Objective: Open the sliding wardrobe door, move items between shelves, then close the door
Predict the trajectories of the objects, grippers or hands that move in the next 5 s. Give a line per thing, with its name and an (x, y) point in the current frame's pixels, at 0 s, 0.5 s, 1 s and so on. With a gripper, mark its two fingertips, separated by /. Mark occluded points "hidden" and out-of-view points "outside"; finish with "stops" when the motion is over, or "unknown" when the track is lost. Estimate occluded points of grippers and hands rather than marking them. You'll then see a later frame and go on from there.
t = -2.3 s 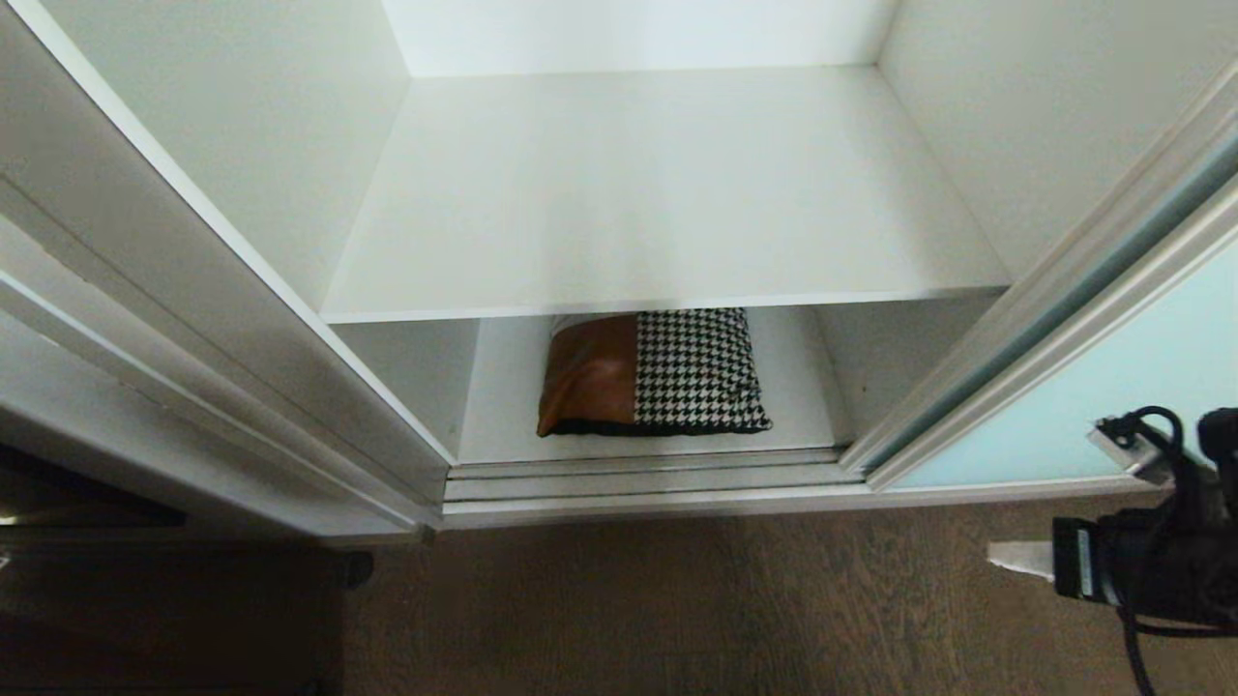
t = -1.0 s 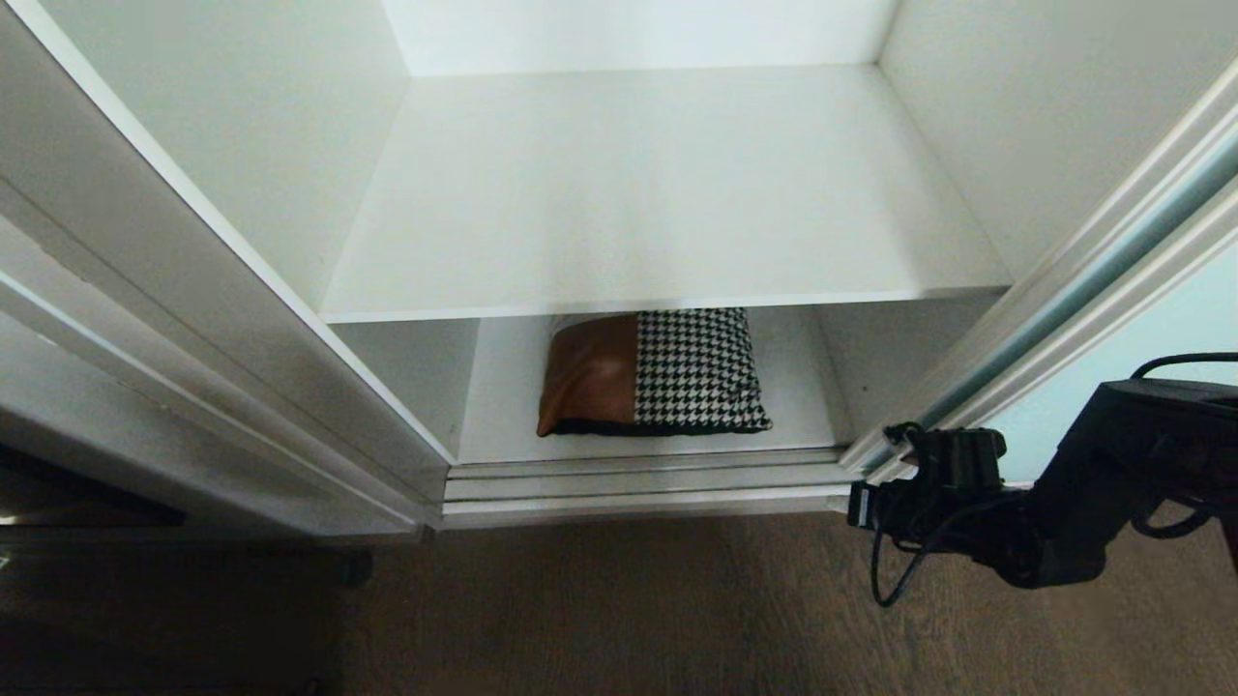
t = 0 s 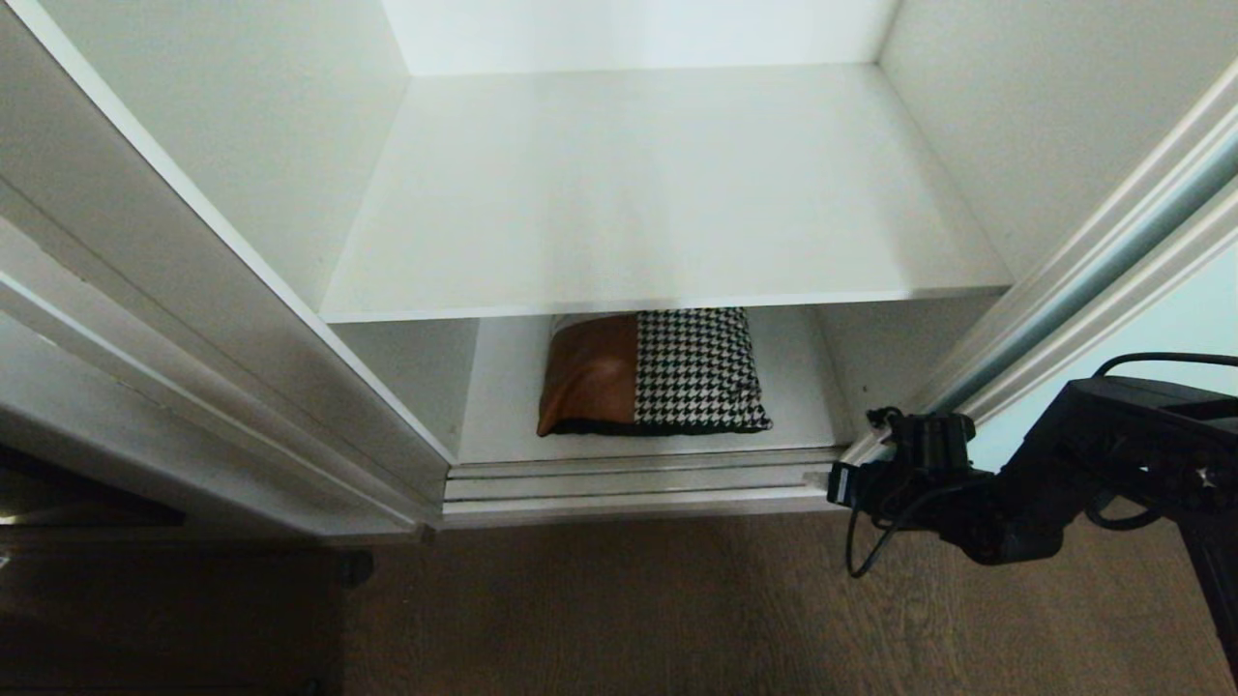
robot's right gripper: (812, 485)/(833, 492) (774, 469)/(813, 478) (747, 469)/(792, 471) (741, 443)/(786, 444) (734, 426)/(781, 426) (729, 433)/(775, 432) (719, 438)/(765, 436) (735, 435)/(755, 435) (748, 433)/(749, 433) (764, 423)/(765, 423) (771, 427)/(772, 427)

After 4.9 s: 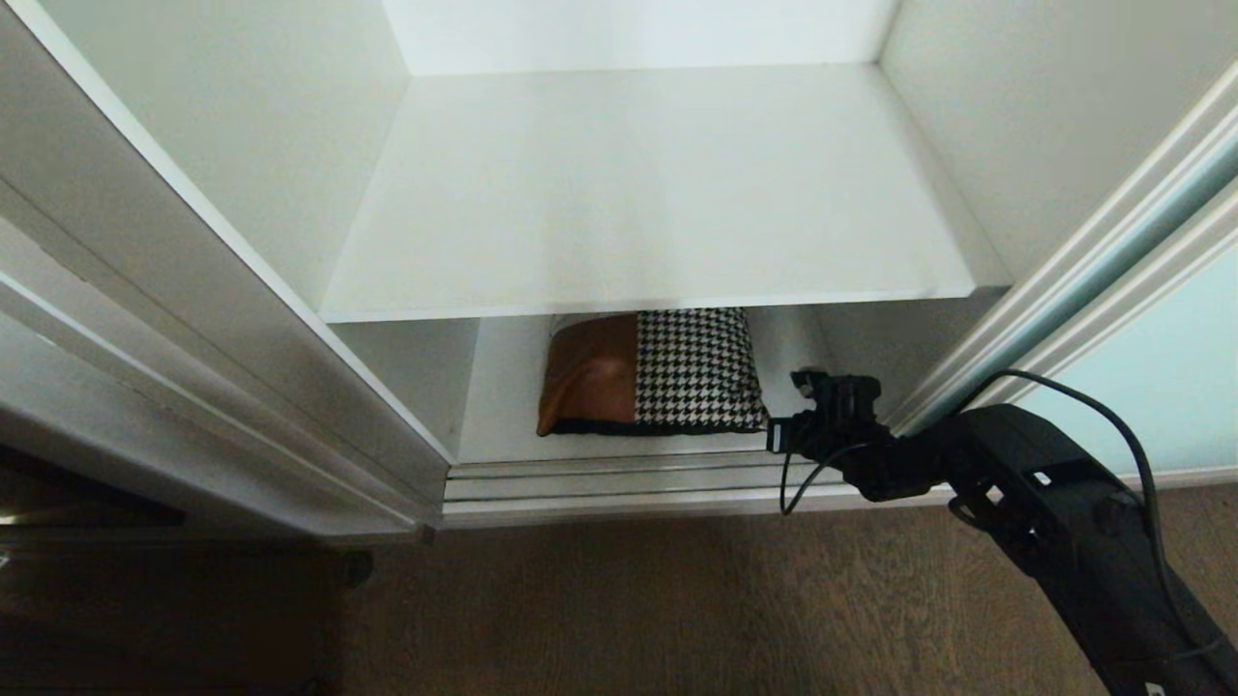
brown and houndstooth patchwork cushion: (650, 352) (650, 352) (650, 352) (650, 352) (650, 352) (650, 352) (650, 352) (652, 355) (658, 363) (674, 376) (691, 389)
robot's right gripper: (770, 426)/(771, 427) (761, 422)/(785, 422) (751, 424)/(790, 424) (743, 429)/(788, 428) (742, 421)/(789, 420) (746, 426)/(783, 427) (760, 434)/(762, 434) (760, 433)/(761, 433) (772, 461)/(774, 461) (798, 467)/(800, 467) (816, 494)/(818, 494)

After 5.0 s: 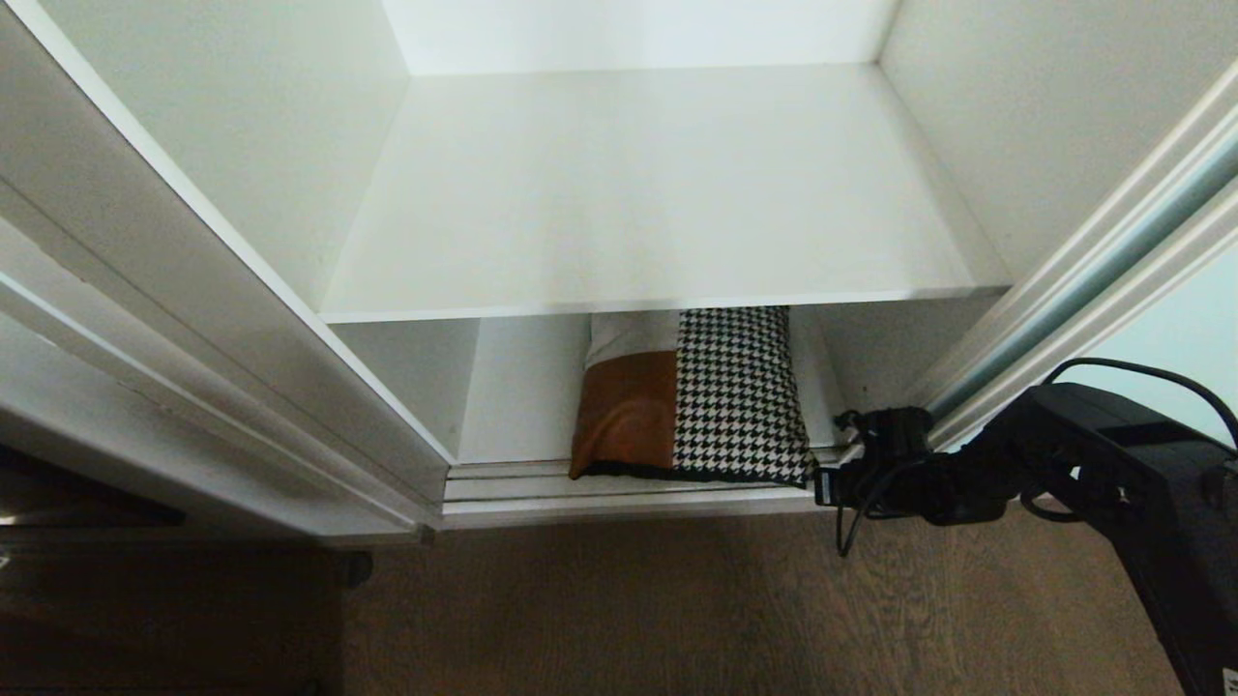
brown and houndstooth patchwork cushion: (691, 389) (700, 398) (704, 402) stops
robot's left gripper: outside outside outside outside (300, 586)/(302, 586) (484, 534)/(486, 534) (570, 506)/(571, 506) (573, 509)/(587, 510) (570, 501)/(610, 509) (578, 471)/(626, 482) (595, 473)/(643, 493)
robot's right gripper: (816, 494)/(818, 494) (831, 502)/(833, 503) (843, 511)/(845, 511) (846, 504)/(848, 504) stops

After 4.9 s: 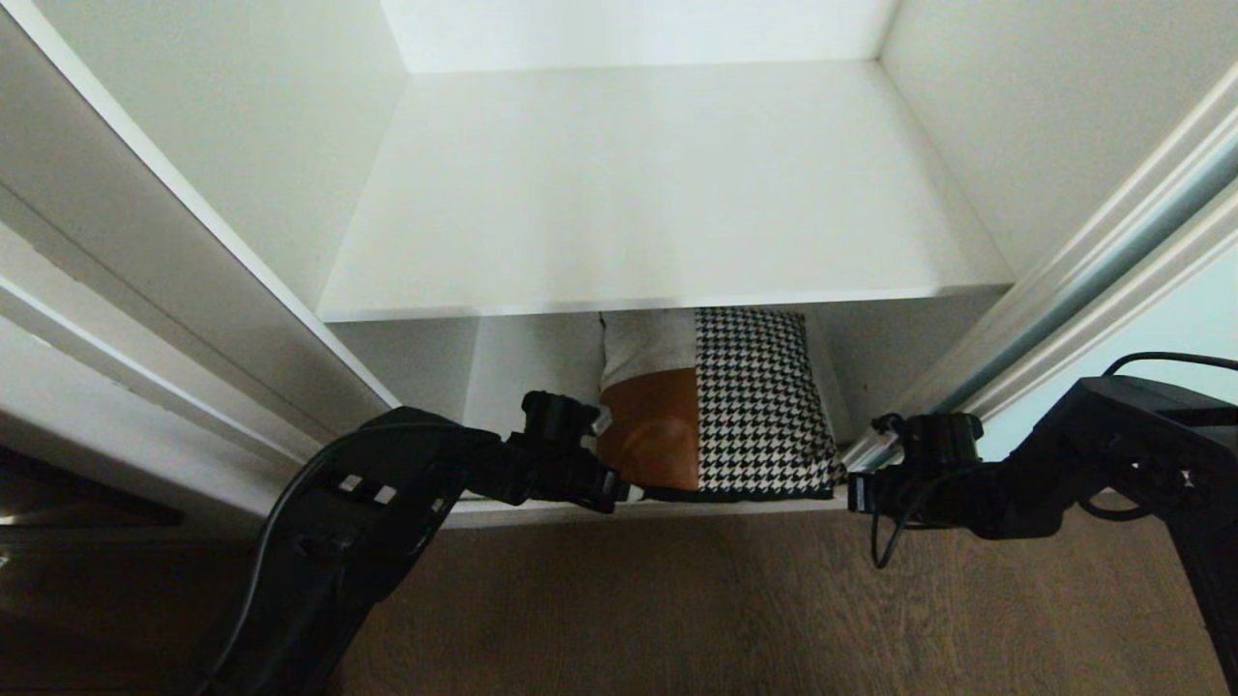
brown and houndstooth patchwork cushion: (710, 408) (712, 406) (712, 406) (712, 406) (714, 407) (716, 408) (716, 410) (711, 421) (709, 434) (707, 445) (709, 453)
robot's left gripper: (591, 472)/(639, 491) (607, 481)/(657, 497) (601, 485)/(651, 504) (600, 484)/(650, 507) (612, 493)/(637, 504) (625, 498)/(626, 498) (621, 485)/(622, 486) (610, 477)/(611, 477) (607, 476)/(608, 477) (599, 468)/(600, 468) (593, 457)/(594, 457)

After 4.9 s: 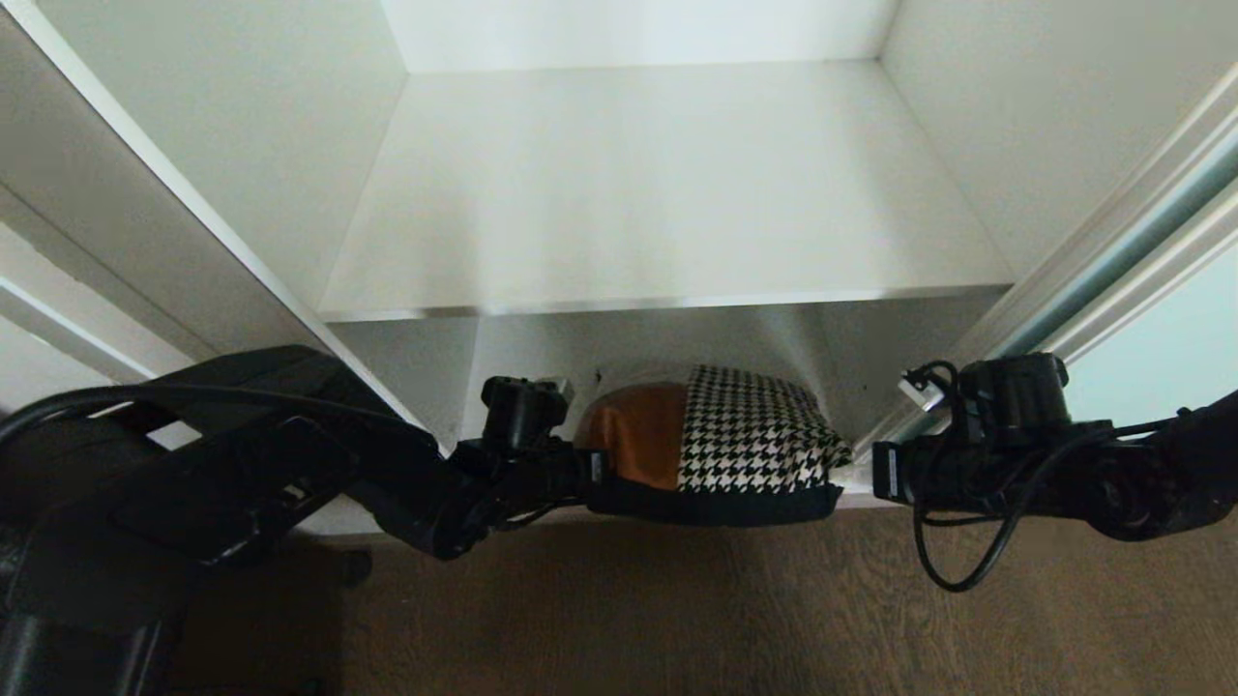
brown and houndstooth patchwork cushion: (708, 449) (710, 466) (712, 499) (717, 511) (721, 522) (725, 531) (721, 526) (718, 522) (718, 526) (718, 531) (720, 540)
robot's left gripper: (596, 463)/(597, 463) (585, 459)/(587, 459) (573, 470)/(575, 471) (571, 481)/(573, 481) (564, 485)/(565, 485) (564, 479)/(566, 479) (564, 476)/(565, 476) (562, 472)/(563, 472) stops
robot's right gripper: (840, 485)/(842, 486) (849, 490)/(852, 490) (867, 499)/(869, 500) (887, 513)/(890, 515) (898, 510)/(900, 511) (899, 519)/(901, 520) stops

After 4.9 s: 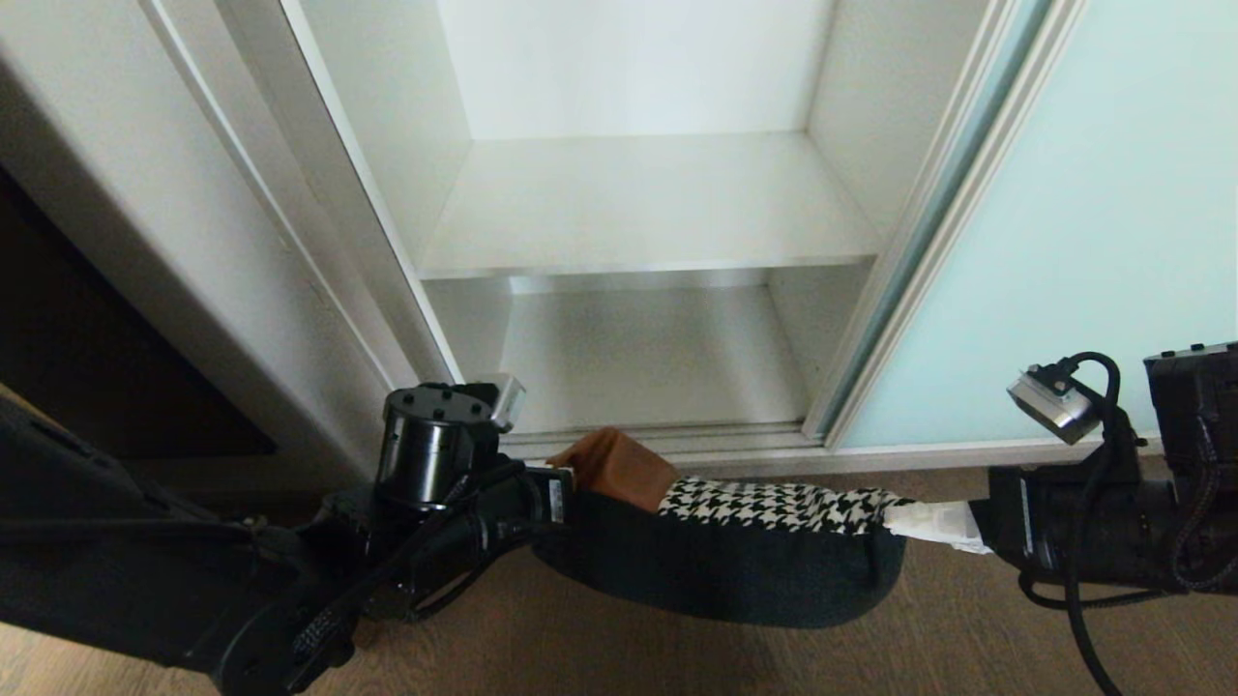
brown and houndstooth patchwork cushion: (720, 537) (722, 550) (722, 565) (723, 577) (723, 591) (723, 602) (722, 607) (717, 600) (710, 588) (705, 576) (706, 576)
robot's left gripper: (558, 470)/(560, 470) (557, 469)/(558, 469) (555, 462)/(557, 463) (556, 459)/(557, 460) (555, 461)/(556, 461) (556, 463)/(557, 463) (552, 468)/(553, 468) (542, 464)/(544, 464) (537, 459)/(539, 459) (539, 454)/(540, 454) (538, 447)/(540, 447)
robot's right gripper: (900, 524)/(901, 525) (900, 527)/(902, 528) (901, 528)/(903, 529) (902, 528)/(904, 530) (902, 528)/(904, 529) (902, 531)/(903, 532) (900, 530)/(902, 531) (887, 495)/(888, 496) (849, 441)/(851, 443) (825, 419)/(827, 420) (816, 415)/(818, 416)

